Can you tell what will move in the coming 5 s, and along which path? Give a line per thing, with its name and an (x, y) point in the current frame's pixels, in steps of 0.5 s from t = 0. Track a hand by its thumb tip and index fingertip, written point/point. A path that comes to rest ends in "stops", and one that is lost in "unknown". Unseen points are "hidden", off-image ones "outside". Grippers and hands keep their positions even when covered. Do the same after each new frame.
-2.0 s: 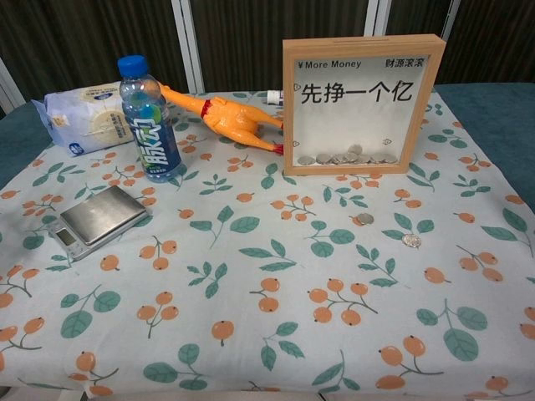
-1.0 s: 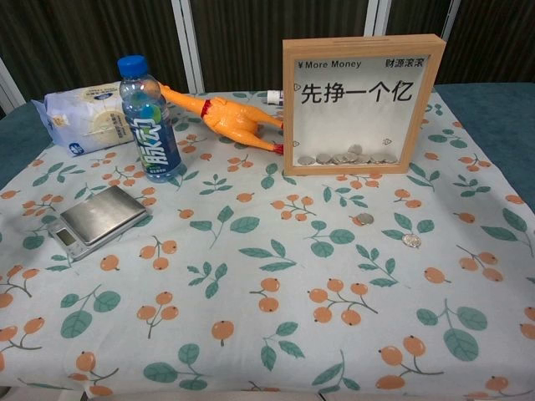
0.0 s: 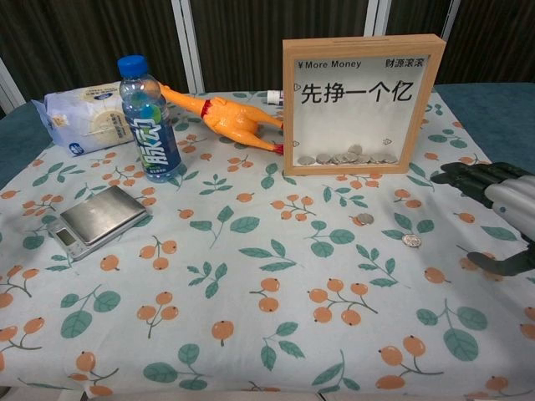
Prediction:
silver coin: (411, 241) (411, 241) (411, 241) (411, 241) (410, 239) (413, 240) (418, 244) (417, 243) (415, 239) (414, 188) (403, 72)
right hand: (470, 256)/(432, 179) (436, 255)/(414, 212) (420, 254)/(408, 228) (420, 252)/(409, 235) (418, 248)/(407, 235) (417, 247)/(409, 236) (418, 248)/(413, 237) (417, 247)/(413, 233) (416, 241)/(415, 232) (417, 189)/(417, 183) (408, 72)/(407, 69)

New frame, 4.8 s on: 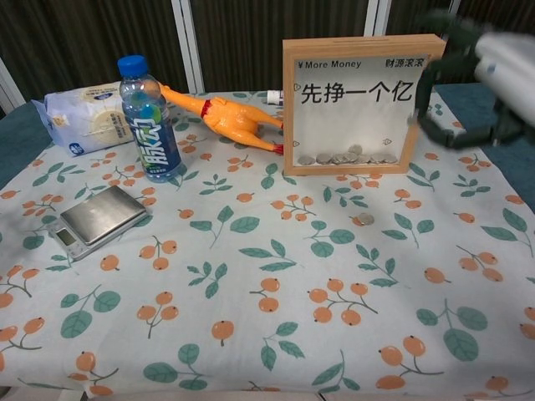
silver coin: (415, 119) (385, 1) (358, 23) (360, 33) hidden hidden (329, 158) stops
right hand: (420, 120)/(419, 114) (390, 0)/(389, 0) (360, 19)/(359, 13) (362, 28)/(360, 23) (368, 22)/(359, 7) (437, 99)/(411, 51) (480, 173)/(441, 101) (426, 224)/(389, 161) (386, 233)/(353, 170) (378, 231)/(351, 187) (376, 230)/(361, 210)

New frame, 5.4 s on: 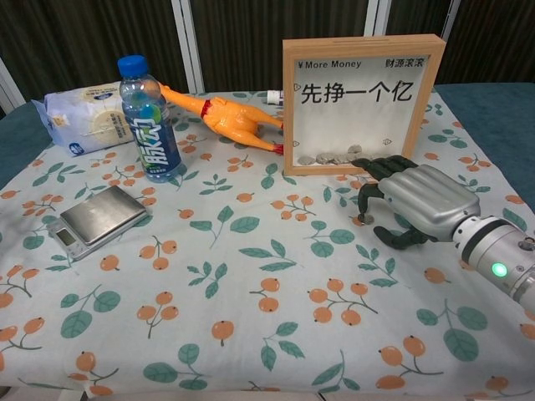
silver coin: (365, 219) (366, 219) (366, 218) (375, 222) (377, 224) (376, 224) (373, 221) (370, 198) (367, 175) hidden (389, 12)
right hand: (376, 230)/(363, 212) (375, 227)/(364, 215) (374, 225)/(364, 216) (375, 225)/(373, 218) (376, 227)/(371, 216) (374, 229)/(372, 216) (374, 223)/(373, 216) (372, 198)/(370, 193) (380, 140)/(378, 135) (415, 1)/(413, 0) (391, 9)/(391, 4)

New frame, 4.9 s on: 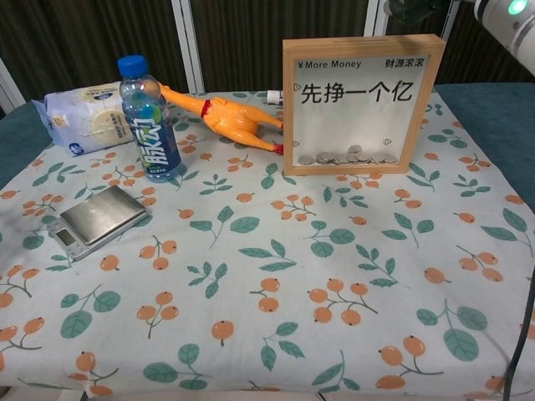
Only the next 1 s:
silver coin: (391, 7) (380, 30) (350, 130)
right hand: (393, 5)/(393, 0) (381, 27)/(381, 21) (386, 26)/(377, 5)

